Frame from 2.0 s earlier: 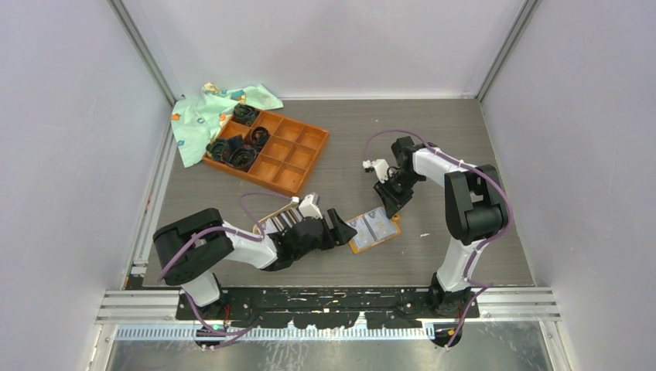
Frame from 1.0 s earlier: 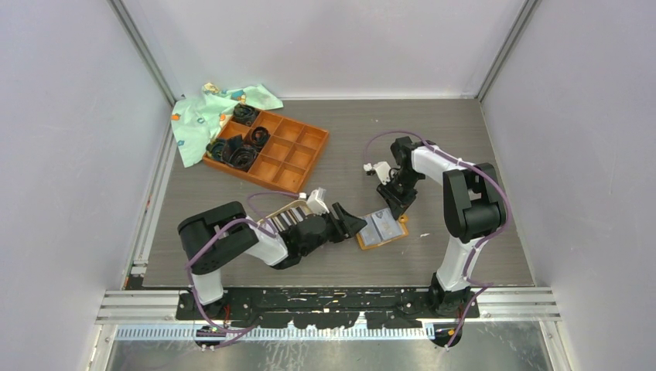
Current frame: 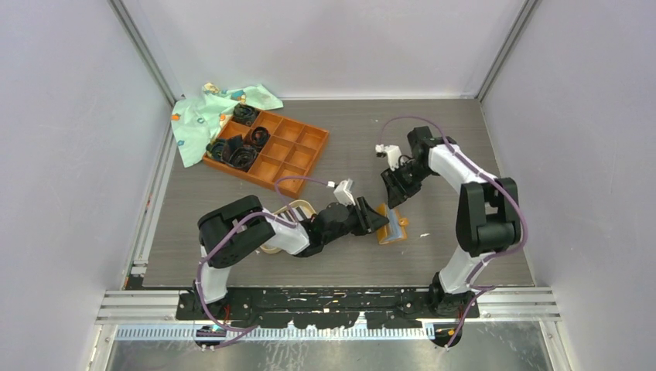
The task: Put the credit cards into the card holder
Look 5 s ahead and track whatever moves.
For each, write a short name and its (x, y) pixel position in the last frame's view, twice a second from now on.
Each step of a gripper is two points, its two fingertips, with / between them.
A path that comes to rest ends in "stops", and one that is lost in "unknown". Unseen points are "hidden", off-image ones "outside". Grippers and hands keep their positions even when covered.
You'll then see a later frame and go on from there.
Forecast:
robot's left gripper: (380, 220)/(387, 219) (381, 220)/(389, 219) (381, 220)/(390, 220) (382, 220)/(390, 220) (384, 223)/(393, 223) (391, 220)/(396, 220) stops
robot's right gripper: (390, 207)/(397, 201) (404, 211)/(408, 200) (407, 232)/(401, 213) (403, 230)/(397, 216) (402, 221)/(400, 215) (402, 221)/(401, 217) (404, 220)/(404, 216) (410, 219)/(411, 208) (407, 214)/(414, 190) (413, 225)/(411, 210) (410, 227)/(405, 211)

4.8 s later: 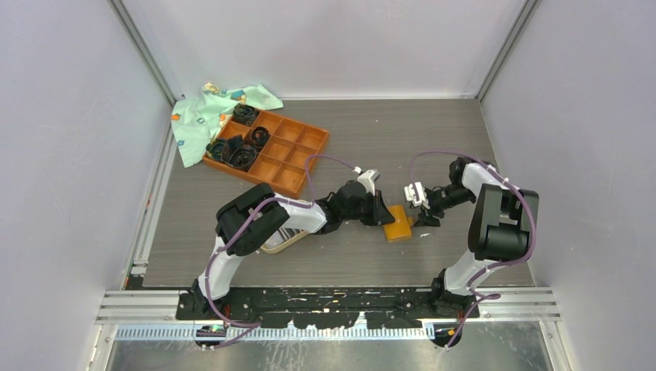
robot's left gripper: (392, 219)/(394, 220) (393, 220)/(394, 221) (392, 221)/(394, 221) (389, 226)/(391, 226) (406, 215)/(409, 215) stops
robot's right gripper: (413, 225)/(409, 208) (408, 225)/(404, 215) (410, 217)/(410, 216) (412, 217)/(412, 217) (411, 220)/(410, 219) (413, 221)/(413, 219) (416, 222)/(418, 216) (420, 215)/(425, 207) (424, 197)/(433, 188) (416, 214)/(425, 207) (419, 212)/(419, 212)

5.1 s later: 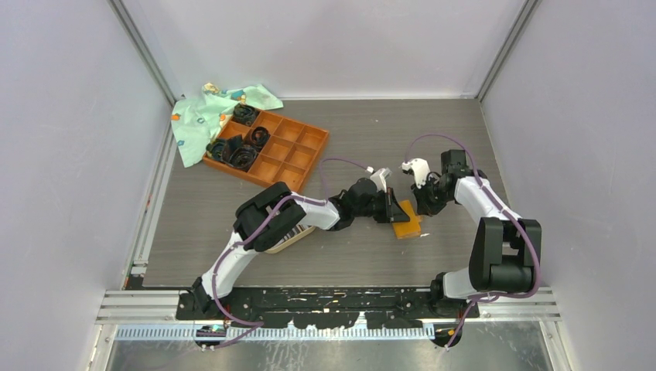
orange card holder: (406, 219) (395, 220) (386, 221) stops
robot's left gripper: (407, 217)/(408, 217) (397, 215)/(399, 215) (382, 217)/(385, 216) (378, 215)/(379, 215) stops
robot's right gripper: (419, 212)/(419, 212) (396, 201)/(396, 201) (390, 203)/(390, 203) (388, 205)/(389, 205) (392, 208)/(394, 206) (391, 208)/(394, 202) (389, 207)/(391, 204) (390, 207)/(392, 205) (391, 207)/(391, 206) (391, 206)/(391, 206) (387, 212)/(387, 211)

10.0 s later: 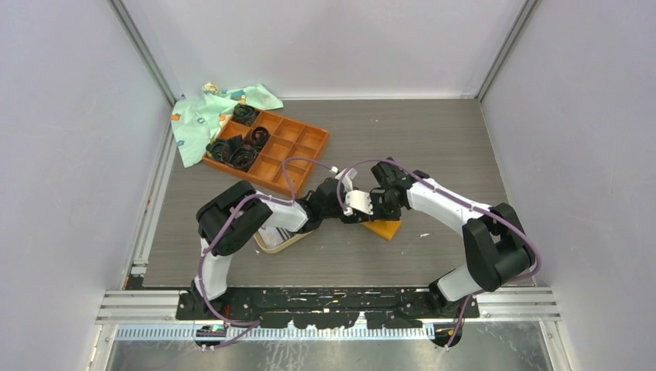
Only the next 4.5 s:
robot's left gripper: (374, 217)/(374, 217) (372, 218)/(372, 218) (363, 227)/(363, 227) (352, 223)/(353, 223) (327, 210)/(339, 215) (291, 204)/(311, 214) (280, 203)/(302, 214) (278, 207)/(302, 217) (275, 210)/(299, 220) (270, 208)/(294, 218)
robot's right gripper: (383, 220)/(383, 220) (383, 221)/(383, 221) (384, 222)/(383, 222) (379, 225)/(378, 210) (397, 206)/(411, 179) (382, 163)/(406, 148) (383, 153)/(408, 148) (381, 155)/(404, 151) (383, 153)/(407, 149) (384, 147)/(408, 143)

